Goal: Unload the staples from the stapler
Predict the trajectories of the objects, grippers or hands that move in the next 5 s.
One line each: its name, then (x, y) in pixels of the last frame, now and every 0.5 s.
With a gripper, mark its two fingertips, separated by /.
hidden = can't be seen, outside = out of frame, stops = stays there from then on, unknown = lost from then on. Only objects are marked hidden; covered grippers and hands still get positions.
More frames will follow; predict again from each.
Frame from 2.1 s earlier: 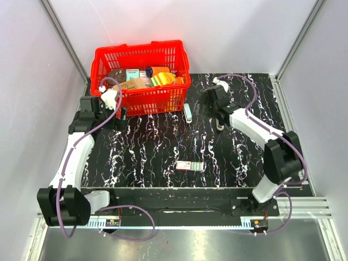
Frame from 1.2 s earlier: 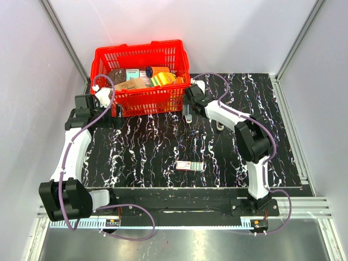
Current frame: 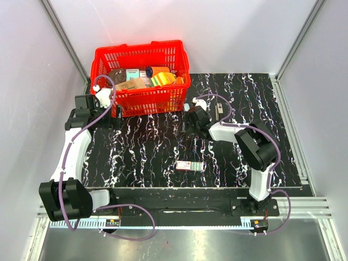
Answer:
light blue stapler: (188, 113) (188, 113) hidden hidden hidden hidden hidden (142, 122) (144, 123) (145, 124) (148, 129)
left gripper: (119, 129)/(120, 107) (118, 129)/(119, 107) (117, 129)/(118, 108) (117, 130)/(118, 109) (117, 132)/(118, 110) (117, 133)/(118, 111) (122, 136)/(123, 117) (133, 143)/(134, 125) (137, 143)/(138, 130) (139, 140)/(141, 133) (144, 139)/(145, 134)
right gripper: (183, 129)/(193, 131) (181, 120)/(191, 121) (183, 121)/(189, 122) (179, 132)/(186, 134) (160, 146)/(166, 147) (152, 147)/(158, 149) (152, 146)/(158, 147) (145, 134)/(149, 131) (144, 133)/(148, 127) (145, 136)/(149, 128) (150, 141)/(153, 132)

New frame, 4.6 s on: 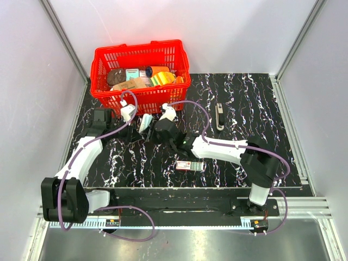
light blue stapler: (145, 125) (149, 131) (152, 137) (153, 140) (152, 140) (155, 139) (157, 142) (156, 148) stops
left gripper: (139, 139)/(141, 133) (145, 139)/(147, 134) (150, 142)/(150, 137) (151, 144)/(151, 139) (149, 146)/(149, 140) (142, 146)/(144, 141) (134, 136)/(137, 133) (132, 132)/(134, 129) (131, 132)/(134, 129) (133, 137)/(138, 132) (135, 142)/(142, 135)
right gripper: (145, 136)/(149, 128) (152, 143)/(155, 133) (157, 147)/(158, 137) (157, 147)/(159, 138) (155, 148)/(158, 140) (155, 146)/(160, 143) (155, 147)/(162, 148) (154, 152)/(161, 151) (148, 157)/(162, 154) (179, 135)/(194, 135) (209, 115)/(223, 117)

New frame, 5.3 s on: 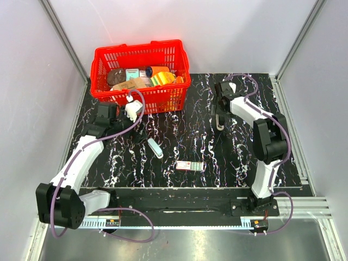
beige and black stapler: (220, 116) (219, 117) (206, 126) (187, 131) (184, 128) (185, 125) (187, 123) (190, 124) (193, 130) (196, 131) (208, 130)
small silver staple strip: hidden hidden hidden hidden hidden hidden hidden hidden (175, 149) (178, 160) (178, 160)
left gripper: (139, 142)/(146, 136) (144, 144)/(151, 137) (163, 143)/(169, 134) (175, 145)/(180, 134) (178, 144)/(180, 136) (178, 142)/(179, 136) (179, 138)/(180, 133) (184, 131)/(184, 126) (188, 130)/(187, 125) (188, 132)/(188, 127) (182, 142)/(184, 137)
right gripper: (214, 114)/(225, 115) (215, 116)/(222, 117) (204, 127)/(210, 125) (188, 136)/(191, 128) (184, 137)/(187, 129) (183, 138)/(187, 130) (184, 139)/(188, 131) (191, 142)/(193, 133) (198, 149)/(199, 137) (201, 147)/(202, 136) (207, 129)/(212, 128)

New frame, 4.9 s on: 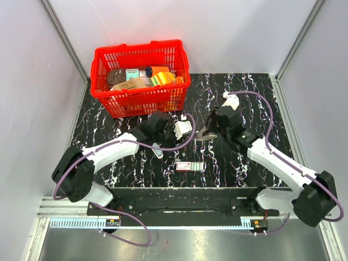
beige and black stapler: (208, 132) (211, 122) hidden hidden (211, 127) stops
left gripper: (183, 142)/(185, 138) (177, 141)/(179, 136) (167, 146)/(169, 141) (162, 146)/(165, 141) (163, 150)/(165, 145) (172, 158)/(175, 153) (181, 165)/(183, 160) (182, 164)/(184, 160) (179, 159)/(181, 156) (178, 160)/(180, 157) (176, 161)/(179, 159)
right gripper: (207, 130)/(212, 129) (208, 122)/(214, 122) (204, 125)/(211, 126) (206, 131)/(214, 132) (206, 136)/(215, 134) (210, 143)/(218, 133) (213, 148)/(220, 131) stops

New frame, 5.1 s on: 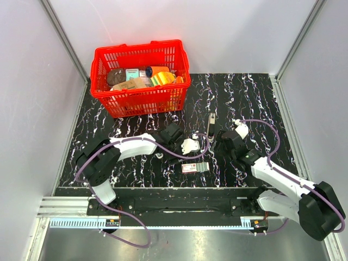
left gripper: (176, 162)/(178, 159) (176, 160)/(179, 159) (177, 160)/(179, 159) (178, 155)/(180, 154) (183, 130)/(185, 128) (186, 113)/(188, 111) (188, 110)/(188, 108) (187, 110)/(188, 108) (186, 109)/(186, 107) (185, 108)/(185, 107) (179, 105)/(180, 103)
right gripper: (213, 149)/(220, 132) (213, 149)/(221, 131) (213, 148)/(222, 131) (214, 147)/(220, 130) (210, 137)/(210, 123) (203, 127)/(199, 116) (190, 115)/(188, 112) (184, 114)/(183, 112) (182, 115)/(182, 112) (182, 114)/(181, 111) (183, 117)/(183, 116)

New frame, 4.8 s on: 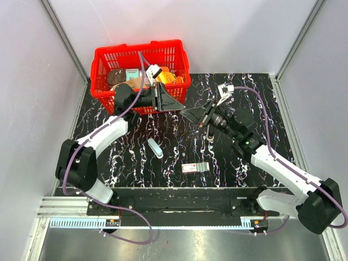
small silver staple strip: (183, 110) (189, 121) hidden hidden hidden hidden hidden hidden hidden hidden hidden
left gripper: (184, 108)/(184, 107) (169, 97)/(170, 96) (165, 130)/(168, 127) (163, 135)/(166, 133) stops
right gripper: (181, 113)/(181, 111) (188, 126)/(188, 124) (196, 157)/(198, 155) (199, 168)/(202, 168) (201, 171)/(204, 170) (199, 169)/(202, 168) stops

